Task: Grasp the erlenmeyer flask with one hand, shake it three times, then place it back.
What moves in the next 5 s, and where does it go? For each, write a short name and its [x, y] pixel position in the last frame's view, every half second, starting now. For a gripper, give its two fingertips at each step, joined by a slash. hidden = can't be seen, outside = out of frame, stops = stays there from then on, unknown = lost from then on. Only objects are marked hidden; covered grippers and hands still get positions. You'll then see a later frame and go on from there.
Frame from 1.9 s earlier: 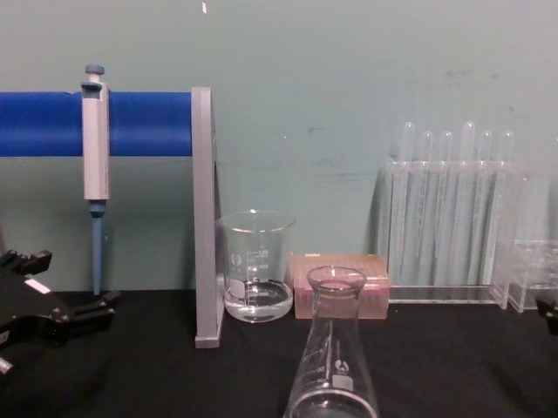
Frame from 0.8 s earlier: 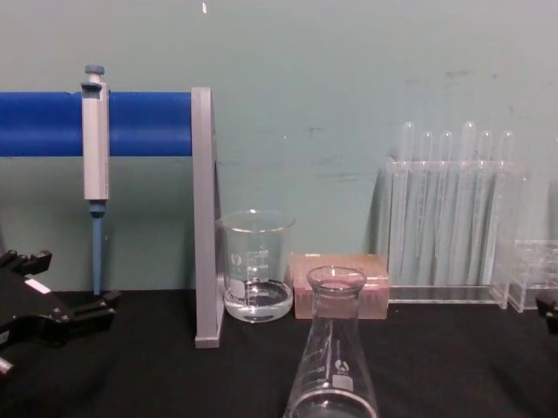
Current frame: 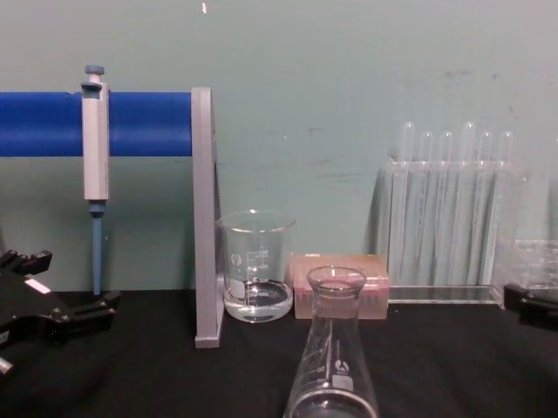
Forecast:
glass erlenmeyer flask: [333, 374] [333, 374] [333, 374] [333, 374] [333, 374] [333, 374] [333, 374] [333, 374] [333, 374] [335, 373] [344, 338]
robot's right gripper: [510, 294]/outside [463, 311]/[520, 283] [402, 332]/[456, 297] [344, 335]/[397, 294] [313, 324]/[366, 285] [292, 324]/[346, 286] [283, 319]/[337, 281] [281, 320]/[335, 282] [288, 314]/[328, 286] [297, 307]/[321, 290] [309, 279]/[334, 265]

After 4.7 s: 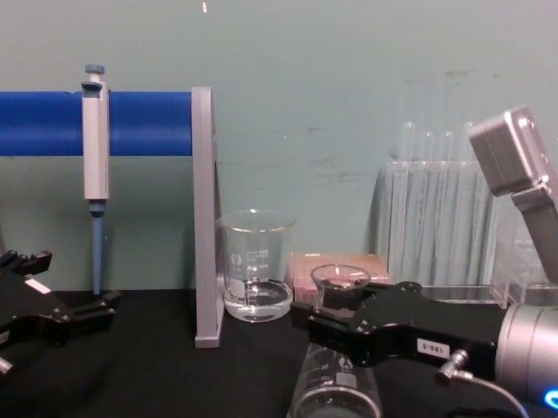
glass erlenmeyer flask: [337, 372] [350, 316] [361, 263] [371, 215] [375, 210] [378, 204] [372, 208] [363, 215] [338, 229] [289, 256] [258, 276]
robot's right gripper: [297, 307]/[321, 290] [315, 249]/[341, 236] [327, 185]/[354, 174] [337, 139]/[365, 129] [346, 117]/[373, 109] [347, 123]/[374, 115] [348, 132]/[375, 123] [341, 136]/[369, 127] [303, 148]/[331, 137] [241, 172]/[269, 159] [190, 193]/[218, 174]

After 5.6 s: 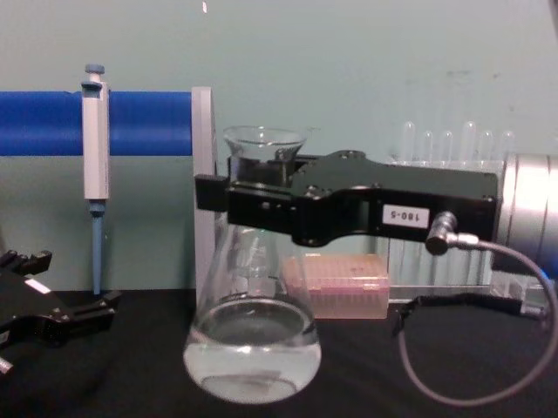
glass erlenmeyer flask: [256, 277] [320, 246] [382, 230] [408, 226] [413, 226] [383, 232] [329, 254] [282, 280] [256, 299] [280, 286] [333, 253]
robot's right gripper: [203, 185]/[231, 167] [277, 163]/[303, 150] [351, 159]/[377, 148] [392, 156]/[418, 146] [394, 157]/[421, 147] [351, 158]/[378, 148] [287, 176]/[314, 163] [231, 197]/[259, 180] [200, 214]/[228, 193] [201, 216]/[229, 195] [275, 176]/[302, 162]

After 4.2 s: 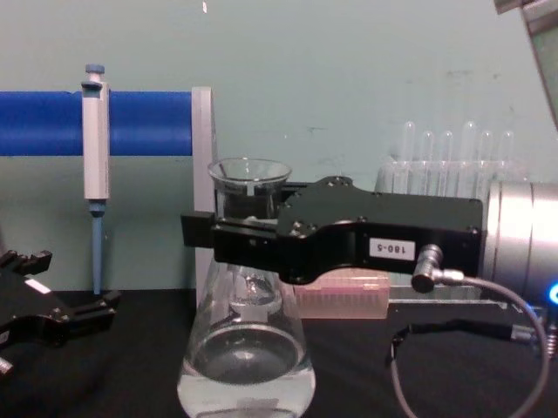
glass erlenmeyer flask: [248, 307] [301, 273] [354, 240] [409, 219] [449, 214] [444, 218] [412, 228] [377, 240] [342, 253] [339, 276] [336, 300]
robot's right gripper: [190, 220]/[219, 198] [226, 201]/[253, 183] [309, 165]/[336, 153] [383, 149]/[409, 140] [423, 146]/[450, 138] [420, 150]/[447, 141] [368, 156]/[395, 147] [323, 167]/[350, 157] [307, 177]/[334, 167] [301, 195]/[328, 184] [298, 224]/[324, 213]

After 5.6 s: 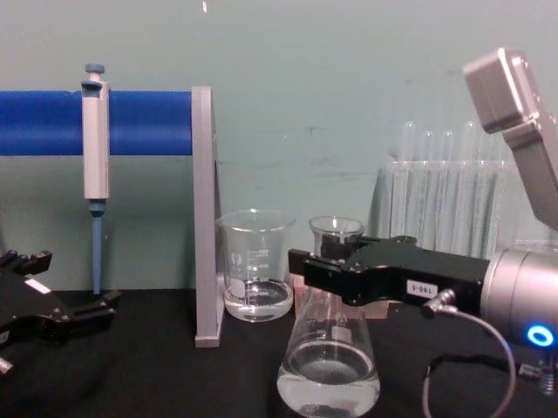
glass erlenmeyer flask: [331, 328] [323, 342] [322, 354] [323, 359] stops
robot's right gripper: [295, 254]/[320, 242] [286, 270]/[311, 258] [284, 285]/[309, 272] [284, 291]/[309, 278] [284, 292]/[309, 279] [279, 297]/[314, 278] [270, 303]/[325, 273] [278, 303]/[332, 273] [320, 317]/[371, 282] [374, 285]/[424, 256] [410, 219]/[471, 207]

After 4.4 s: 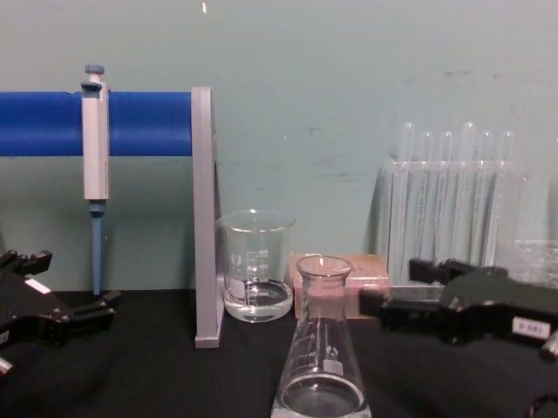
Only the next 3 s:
robot's right gripper: [361, 300]/[410, 268] [407, 223]/[466, 209] [404, 246]/[467, 235] [396, 277]/[458, 263] stops

